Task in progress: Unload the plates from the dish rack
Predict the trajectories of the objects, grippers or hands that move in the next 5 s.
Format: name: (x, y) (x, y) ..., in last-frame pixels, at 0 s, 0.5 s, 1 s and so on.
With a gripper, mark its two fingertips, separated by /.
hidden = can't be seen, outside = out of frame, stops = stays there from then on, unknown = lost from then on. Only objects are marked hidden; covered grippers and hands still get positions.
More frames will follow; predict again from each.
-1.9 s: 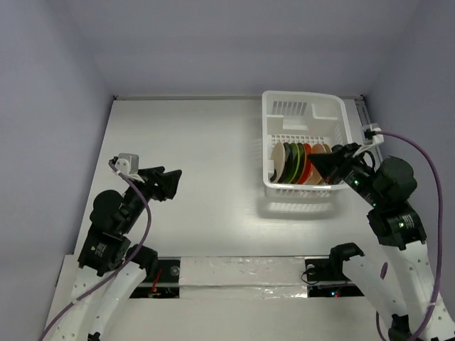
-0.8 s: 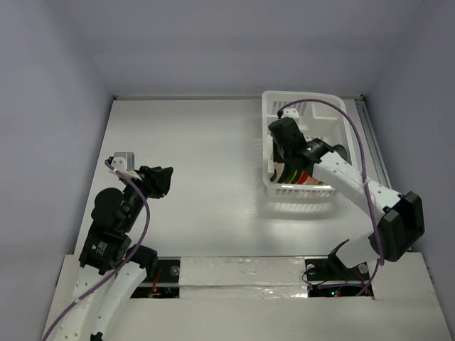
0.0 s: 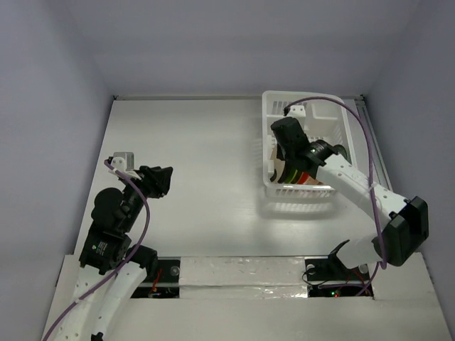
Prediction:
cream plate with black patch: (278, 162) (278, 162) (282, 163) (266, 142) (216, 157) (201, 171) (202, 174) stops
black plate: (285, 163) (285, 163) (289, 165) (289, 166) (288, 166) (288, 166) (288, 166) (288, 166) (288, 166) (291, 163) (288, 145)
right gripper: (279, 156)/(287, 157) (277, 159)/(284, 160) (278, 160)/(284, 160) (274, 143)/(276, 145) (227, 148)/(229, 155) (212, 162)/(215, 170) (243, 144)/(244, 156) (288, 155)/(297, 157) (286, 160)/(294, 161) (287, 160)/(291, 160) (285, 144)/(290, 145)

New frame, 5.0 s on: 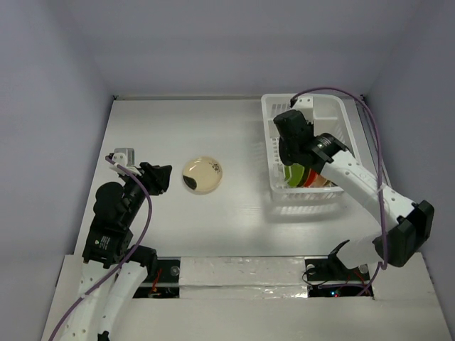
black plate: (288, 145) (221, 140) (200, 166) (201, 173) stops
lime green plate: (295, 166) (295, 166) (295, 166) (295, 166) (295, 166) (295, 166) (295, 166) (296, 165) (293, 149) (236, 141) (205, 165)
right gripper: (286, 144)/(290, 145) (238, 139)/(240, 146) (215, 159)/(217, 166) (215, 163)/(218, 173) (227, 143)/(223, 165) (301, 153)/(310, 157) (294, 161)/(303, 163) (295, 162)/(301, 162) (289, 150)/(294, 150) (247, 139)/(251, 145) (219, 158)/(221, 164)

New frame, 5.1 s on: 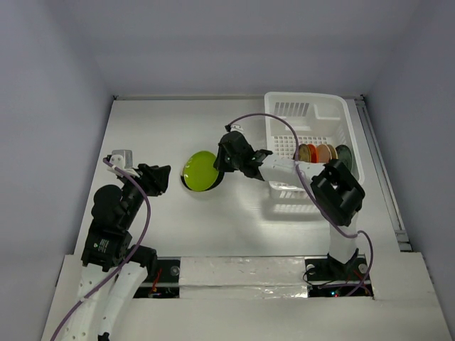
yellow patterned plate with dark rim: (301, 165) (301, 165) (301, 165) (301, 165) (301, 161) (285, 146) (226, 140) (198, 168) (200, 173) stops
right gripper: (215, 163)/(217, 169) (239, 145)/(237, 160) (287, 154)/(294, 160) (297, 163)/(305, 164) (296, 159)/(302, 159) (286, 146)/(290, 148) (243, 140)/(246, 147) (212, 159)/(214, 167) (214, 146)/(209, 170) (271, 149)/(280, 158) (304, 158)/(314, 160)

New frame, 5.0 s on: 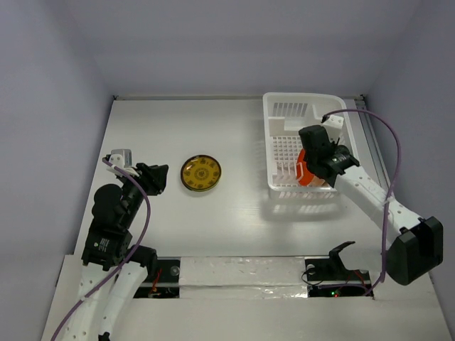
orange plate: (307, 165) (305, 163) (299, 157) (265, 137) (196, 164) (195, 168) (203, 171) stops
right gripper: (304, 158)/(314, 160) (302, 163)/(309, 163) (296, 157)/(301, 158) (280, 139)/(282, 146) (212, 156)/(215, 163) (210, 160)/(213, 166) (214, 142)/(212, 168) (301, 151)/(309, 159) (317, 158)/(326, 161) (321, 156)/(329, 159) (322, 155)/(332, 158)

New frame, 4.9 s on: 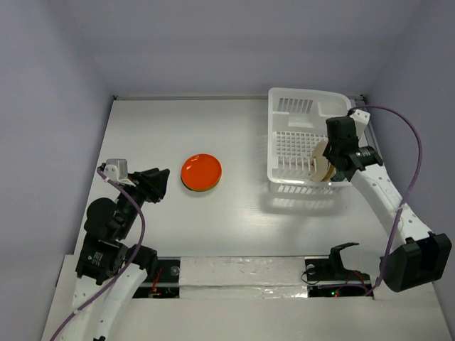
cream plate with black patch: (321, 160) (321, 160) (316, 160) (291, 134) (216, 154) (198, 167) stops
beige plate with small motifs: (327, 161) (327, 161) (324, 162) (321, 163) (320, 163) (320, 163) (320, 163) (320, 163) (322, 161) (321, 152) (284, 136)
right gripper: (323, 154)/(333, 158) (318, 157)/(325, 158) (309, 156)/(314, 157) (297, 140)/(299, 145) (229, 149)/(231, 156) (213, 144)/(212, 170) (271, 144)/(276, 159) (308, 152)/(318, 157) (317, 157)/(325, 159) (313, 151)/(319, 152) (286, 140)/(289, 145)

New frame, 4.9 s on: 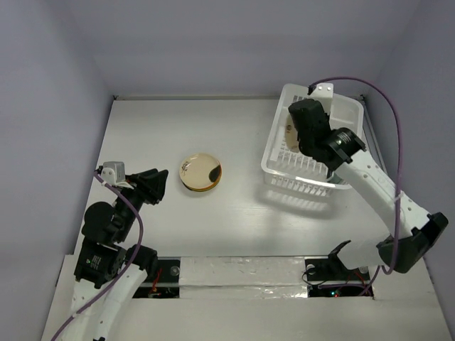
beige plate with small motifs: (297, 131) (232, 154) (195, 169) (199, 170) stops
blue-green patterned plate: (339, 166) (339, 166) (339, 166) hidden (339, 166) (339, 166) (339, 163) (331, 148) (268, 130) (207, 145) (197, 166)
right gripper: (298, 137)/(301, 142) (239, 152)/(242, 158) (208, 148)/(208, 166) (273, 146)/(277, 162) (330, 157)/(339, 162) (338, 161)/(347, 164) (334, 159)/(342, 161) (325, 149)/(331, 150) (274, 132)/(278, 138) (220, 143)/(223, 149) (206, 149)/(204, 166)

